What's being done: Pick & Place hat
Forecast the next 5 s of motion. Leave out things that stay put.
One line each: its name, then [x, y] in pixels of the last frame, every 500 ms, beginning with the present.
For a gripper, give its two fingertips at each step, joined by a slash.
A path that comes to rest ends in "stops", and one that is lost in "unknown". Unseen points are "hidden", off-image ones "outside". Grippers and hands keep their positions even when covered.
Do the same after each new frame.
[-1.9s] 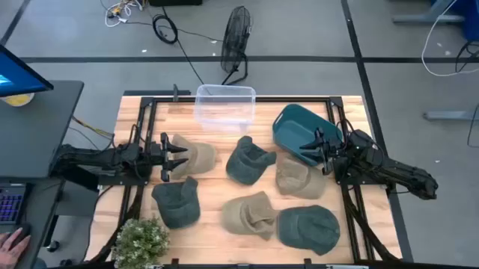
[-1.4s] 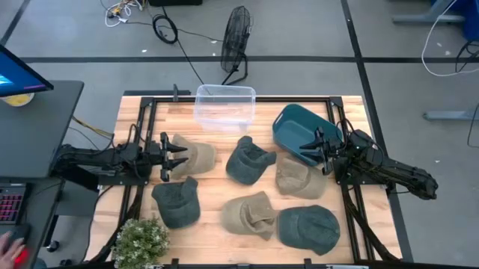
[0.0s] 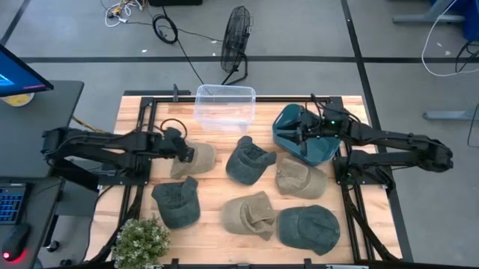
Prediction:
tan baseball cap: [192, 157] [194, 158] [199, 158] [204, 158] [205, 158] [205, 158] [208, 157] [219, 150] [223, 112] [225, 95] [225, 105]
robot's left gripper: [182, 148]/[189, 150] [186, 152]/[193, 153] [198, 153]/[199, 153] [203, 150]/[203, 150] [201, 150]/[206, 153] [204, 149]/[210, 153] [208, 153]/[212, 155] [214, 151]/[215, 151] [221, 109]/[221, 109] [225, 95]/[225, 95] [226, 109]/[227, 110]

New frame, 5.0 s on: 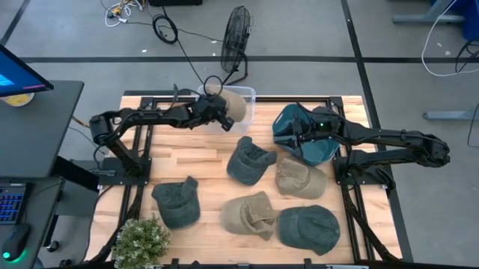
dark green baseball cap: [249, 161] [249, 161] [249, 161] [249, 161] [249, 161] [248, 160] [248, 160] [255, 147] [289, 121] [296, 122] [297, 124]
robot's left gripper: [226, 109]/[227, 110] [226, 107]/[231, 111] [233, 107]/[237, 112] [219, 117]/[222, 123] [216, 137]/[219, 142] [215, 139]/[218, 144] stops
robot's right gripper: [274, 142]/[274, 136] [275, 144]/[274, 138] [275, 144]/[274, 138] [271, 149]/[271, 142] [258, 157]/[258, 148] [250, 166]/[251, 158] [251, 164]/[251, 163] [258, 151]/[258, 151] [294, 127]/[294, 127] [301, 125]/[301, 125] [291, 132]/[291, 131]

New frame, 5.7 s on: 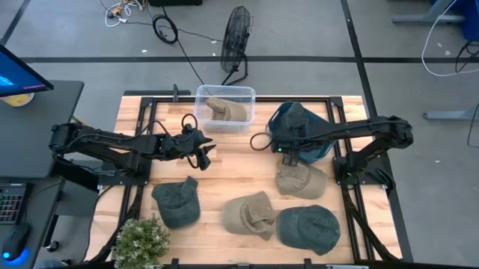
tan baseball cap: [301, 178] [301, 178] [301, 178] [293, 182] [253, 166] [242, 142] [237, 132] [235, 125] [231, 120] [229, 113] [228, 104]
robot's left gripper: [213, 140]/[215, 145] [213, 140]/[215, 145] [213, 140]/[216, 145] [213, 142]/[216, 147] [217, 147]/[220, 152] [223, 144]/[225, 149] [224, 141]/[226, 146] [224, 140]/[226, 145] [225, 136]/[227, 141] [224, 130]/[225, 131] [219, 117]/[220, 117]
robot's right gripper: [287, 146]/[290, 138] [299, 185]/[297, 175] [300, 188]/[298, 178] [291, 188]/[291, 187] [252, 166]/[252, 166] [242, 141]/[242, 141] [243, 139]/[243, 139] [238, 124]/[238, 124] [233, 124]/[233, 124] [235, 126]/[236, 124] [240, 124]/[243, 117]

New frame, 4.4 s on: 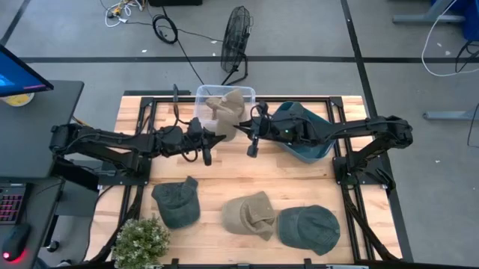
tan baseball cap: [226, 110] [226, 110] [225, 114] hidden hidden hidden [223, 124] [223, 123] [226, 119] stops
tan baseball cap: [229, 115] [228, 105] [227, 104] [231, 108] [228, 114] [226, 122] [225, 126] [226, 125] [229, 120] stops
clear plastic bin: [225, 108] [225, 108] [225, 111] [225, 118] [222, 120] [222, 121] [222, 121] [223, 119] [224, 115] stops
robot's left gripper: [225, 134]/[225, 134] [219, 116]/[220, 116] [218, 116]/[218, 116] [215, 119]/[215, 119] [212, 124]/[212, 125] [209, 115]/[210, 121] [209, 107]/[210, 109] [217, 123]/[217, 124] [221, 126]/[221, 126] [222, 120]/[222, 121] [225, 122]/[225, 122]
robot's right gripper: [234, 126]/[234, 125] [239, 124]/[242, 117] [241, 126]/[243, 118] [241, 126]/[244, 119] [242, 125]/[245, 118] [240, 121]/[242, 114] [229, 128]/[229, 128] [235, 115]/[235, 115] [237, 114]/[237, 114] [243, 123]/[243, 123] [244, 124]/[244, 124]

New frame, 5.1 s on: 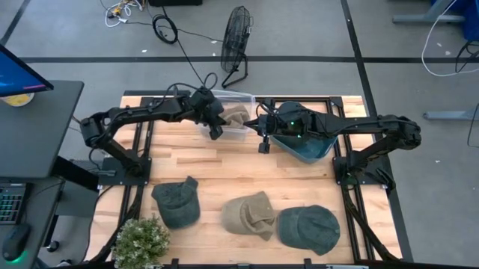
tan baseball cap: [249, 215] [249, 215] [249, 215] [249, 215] [245, 202] [241, 189] [236, 169] [231, 144] [225, 120] [223, 111] [223, 113]
robot's left gripper: [225, 123]/[225, 123] [220, 116]/[220, 116] [219, 118]/[219, 119] [226, 136]/[226, 142] [228, 152]/[227, 159] [215, 183]/[214, 190] [216, 171]/[217, 178] [215, 162]/[217, 170] [215, 161]/[216, 169] [211, 135]/[215, 141] [207, 105]/[211, 107]
robot's right gripper: [244, 125]/[244, 124] [245, 125]/[245, 125] [257, 171]/[256, 169] [250, 208]/[245, 197] [247, 206]/[243, 196] [244, 193]/[243, 192] [245, 117]/[245, 116] [233, 88]/[233, 87] [229, 98]/[230, 97] [227, 100]/[229, 92] [240, 107]/[241, 100]

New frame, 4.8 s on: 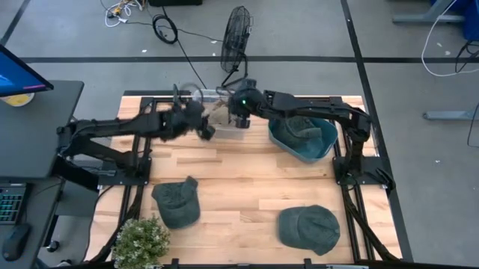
dark green baseball cap: [308, 229] [308, 229] [308, 229] [308, 229] [308, 229] [308, 229] [307, 227] [305, 223] [302, 165] [302, 127] [304, 120]
robot's left gripper: [204, 111]/[209, 115] [223, 109]/[223, 109] [218, 116]/[218, 116] [215, 107]/[215, 107] [219, 118]/[219, 120] [219, 117]/[220, 122] [219, 119]/[220, 124] [220, 124]/[221, 129] stops
robot's right gripper: [234, 106]/[235, 97] [258, 111]/[259, 110] [271, 124]/[271, 124] [283, 150]/[283, 150] [302, 203]/[302, 201] [308, 227]/[309, 217] [305, 220]/[305, 210] [304, 211]/[304, 211] [296, 164]/[296, 164] [310, 113]/[310, 113] [311, 109]/[311, 109]

